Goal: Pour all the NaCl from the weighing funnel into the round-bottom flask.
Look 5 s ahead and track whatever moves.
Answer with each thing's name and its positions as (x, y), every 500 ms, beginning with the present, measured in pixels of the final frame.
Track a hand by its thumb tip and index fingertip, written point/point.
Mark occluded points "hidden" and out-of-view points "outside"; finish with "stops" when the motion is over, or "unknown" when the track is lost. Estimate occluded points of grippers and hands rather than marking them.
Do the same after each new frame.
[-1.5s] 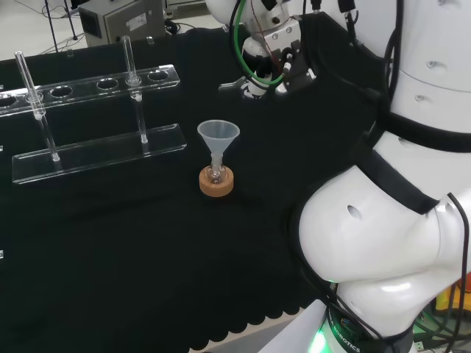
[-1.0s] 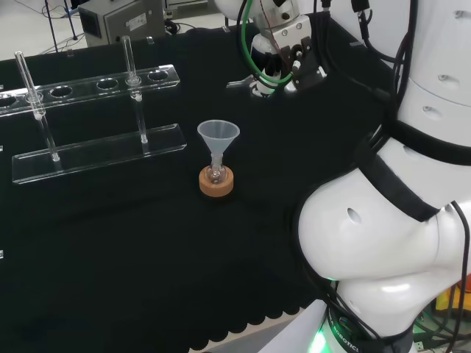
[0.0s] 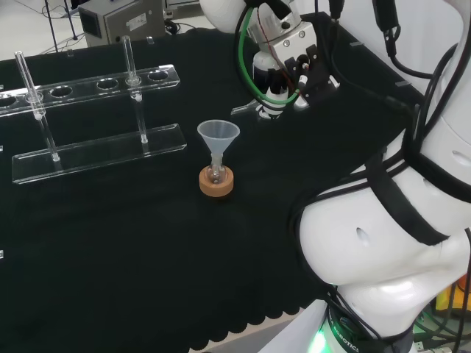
glass weighing funnel: (252, 107) (248, 110) (245, 112) (241, 115) (241, 114) (241, 113) (234, 106) (223, 94) (225, 98) (236, 116) (235, 121)
robot hand: (266, 115)/(263, 101) (262, 117)/(257, 103) (257, 119)/(252, 104) (253, 120)/(248, 106) (252, 119)/(247, 105) (250, 118)/(246, 105) (246, 111)/(241, 97) (238, 98)/(232, 85) (241, 100)/(233, 89) (254, 115)/(243, 104) (253, 118)/(243, 108)

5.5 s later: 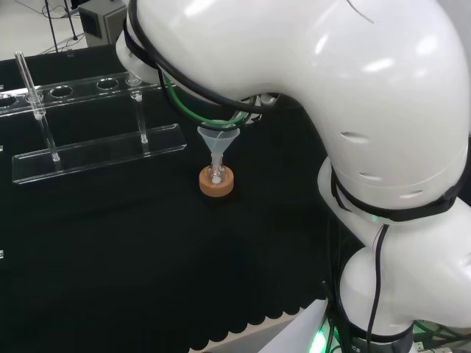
robot hand: (249, 119)/(240, 108) (248, 119)/(238, 109) (246, 120)/(235, 110) (243, 121)/(232, 112) (240, 122)/(229, 114) (237, 122)/(227, 114) (235, 122)/(224, 115) (232, 123)/(222, 116) (230, 123)/(219, 116) (228, 123)/(218, 117) (226, 124)/(216, 118)

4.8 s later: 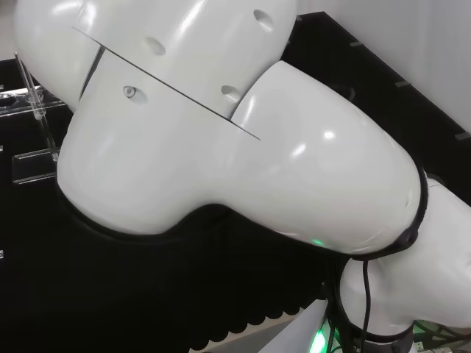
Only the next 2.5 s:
robot hand: (227, 124)/(216, 118) (225, 124)/(215, 118) (226, 121)/(215, 115) (227, 117)/(216, 111) (228, 112)/(218, 105) (230, 109)/(219, 101)

